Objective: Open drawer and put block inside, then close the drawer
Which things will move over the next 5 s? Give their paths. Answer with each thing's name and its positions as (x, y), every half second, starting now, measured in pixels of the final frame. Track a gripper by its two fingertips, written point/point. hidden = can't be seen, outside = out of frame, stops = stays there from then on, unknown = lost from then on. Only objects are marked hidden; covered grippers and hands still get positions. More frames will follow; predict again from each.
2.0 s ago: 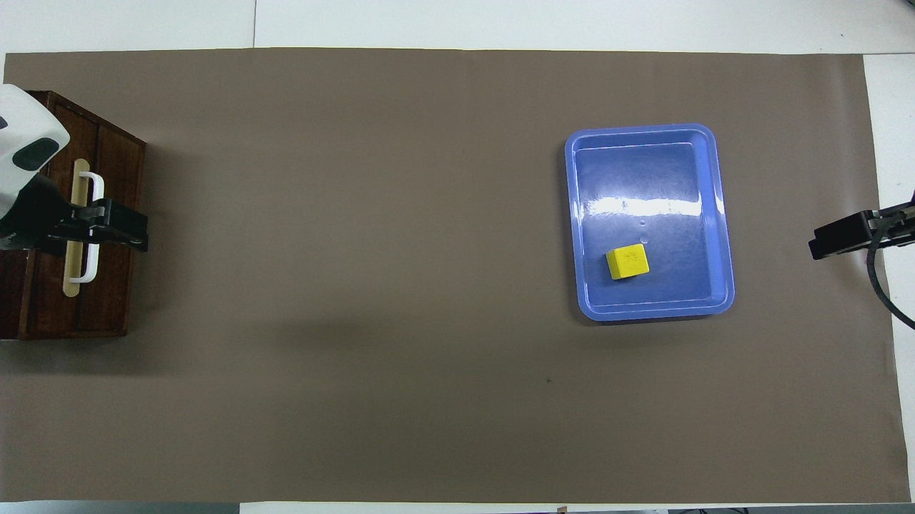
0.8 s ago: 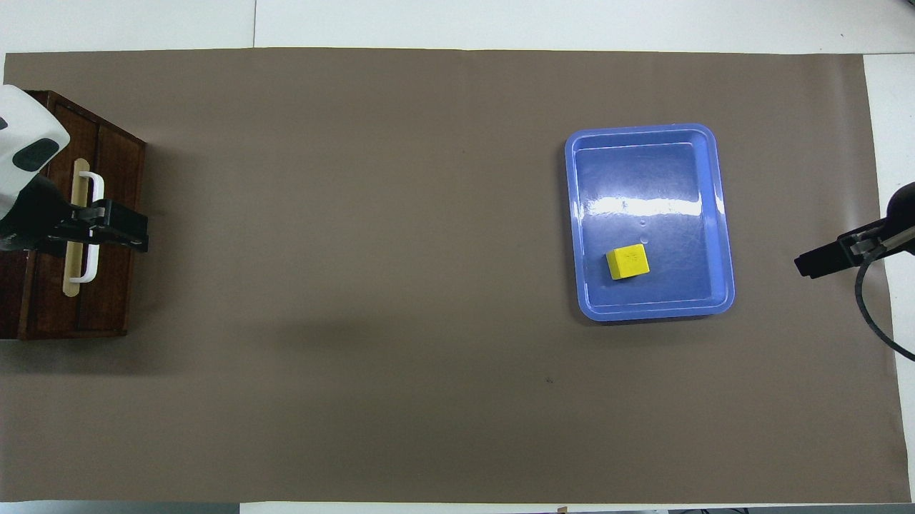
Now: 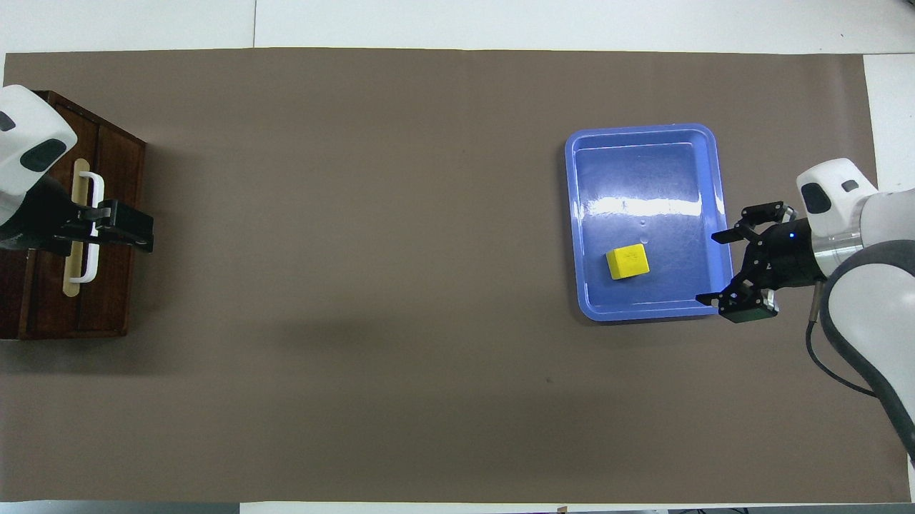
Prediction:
yellow block: (628, 261) (628, 261) (628, 261) (628, 261) (628, 261) (628, 261) (628, 262) (610, 260) (579, 255) (549, 250) (488, 251)
wooden drawer with white handle: (63, 220) (63, 220) (63, 220) (63, 220) (63, 220) (77, 220) (100, 221) (110, 221) stops
robot's left gripper: (146, 242)/(68, 247) (140, 219)/(62, 223) (138, 208)/(60, 202) (149, 210)/(80, 199) (149, 219)/(83, 210) (177, 218)/(114, 208) (239, 221)/(178, 212) (251, 224)/(191, 215) (232, 202)/(163, 204) (252, 202)/(194, 236) (266, 196)/(236, 253)
robot's right gripper: (715, 240)/(701, 296) (661, 229)/(667, 285) (634, 227)/(644, 282) (626, 220)/(644, 270) (628, 232)/(647, 281) (627, 236)/(645, 284) (626, 238)/(644, 285) (624, 248)/(635, 275) (622, 237)/(633, 266) (571, 227)/(582, 260) (475, 231)/(481, 266)

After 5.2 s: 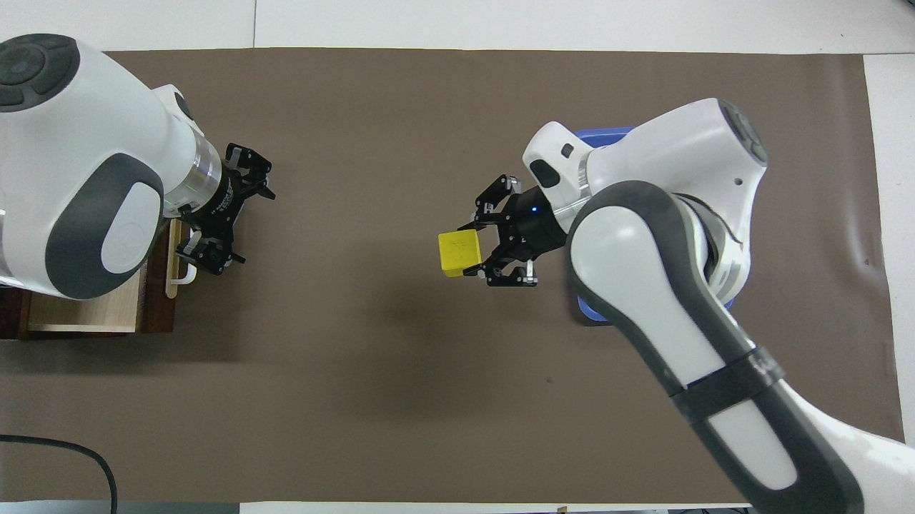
yellow block: (459, 253) (397, 262) (383, 258) (381, 258) (382, 262) (376, 265) (302, 260) (109, 244) (76, 261) (97, 277) (115, 278)
robot's left gripper: (270, 197)/(250, 258) (316, 233)/(315, 295) (342, 228)/(345, 292) (369, 238)/(369, 302) (371, 246)/(371, 284) (371, 247)/(371, 284) (330, 241)/(329, 280) (101, 221)/(95, 264) (57, 241)/(54, 281) (97, 261)/(93, 297) (111, 256)/(107, 292)
robot's right gripper: (437, 239)/(441, 275) (395, 240)/(394, 277) (390, 240)/(388, 276) (388, 239)/(386, 276) (384, 247)/(384, 284) (385, 246)/(384, 284) (395, 222)/(393, 286) (408, 216)/(405, 280) (498, 189)/(500, 249) (636, 165)/(632, 223) (729, 149)/(711, 208)

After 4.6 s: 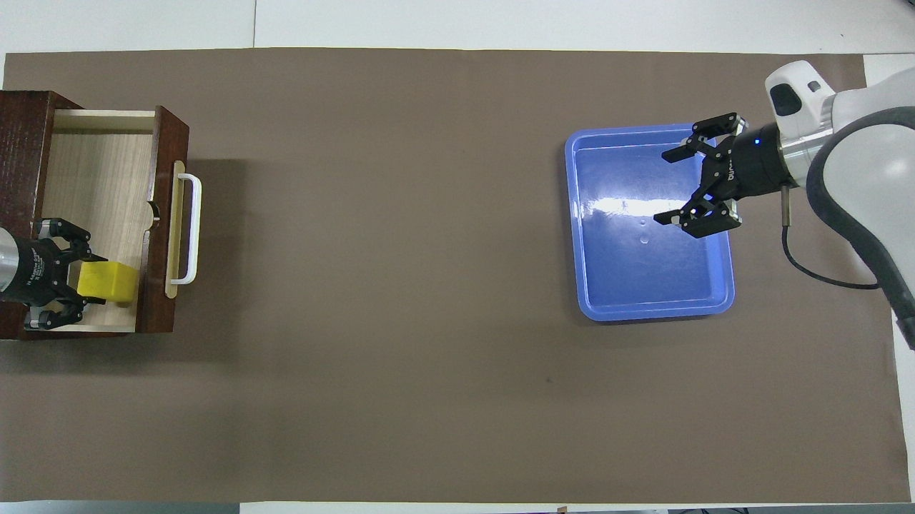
yellow block: (107, 281) (118, 277) (119, 277) (119, 277) (117, 277) (74, 277) hidden hidden hidden hidden hidden
wooden drawer with white handle: (110, 221) (110, 221) (110, 221) (110, 221) (109, 221) (89, 221) (73, 221) (64, 220) stops
robot's left gripper: (100, 262)/(96, 297) (116, 256)/(113, 291) (105, 238)/(101, 297) (154, 214)/(157, 279) (193, 210)/(193, 267) (145, 203)/(144, 261) (81, 207)/(76, 266) (68, 210)/(62, 268) (69, 210)/(53, 268) (102, 210)/(63, 266) (133, 238)/(65, 267)
robot's right gripper: (661, 160)/(654, 217) (753, 155)/(730, 215) (851, 209)/(796, 252) (905, 246)/(824, 258) (892, 251)/(812, 257) (891, 250)/(812, 256) (895, 245)/(815, 251) stops

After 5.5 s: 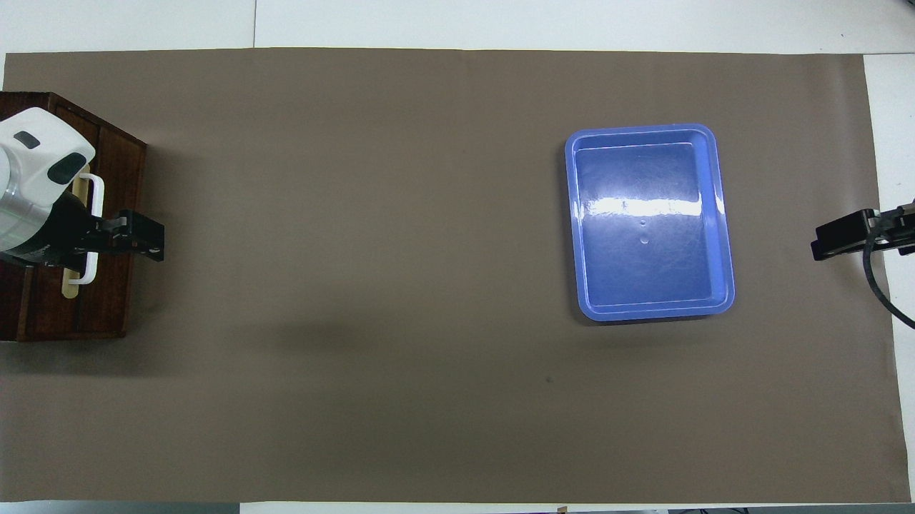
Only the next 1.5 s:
robot's left gripper: (155, 252)/(81, 262) (145, 249)/(71, 254) (141, 249)/(66, 254) (136, 247)/(60, 249)

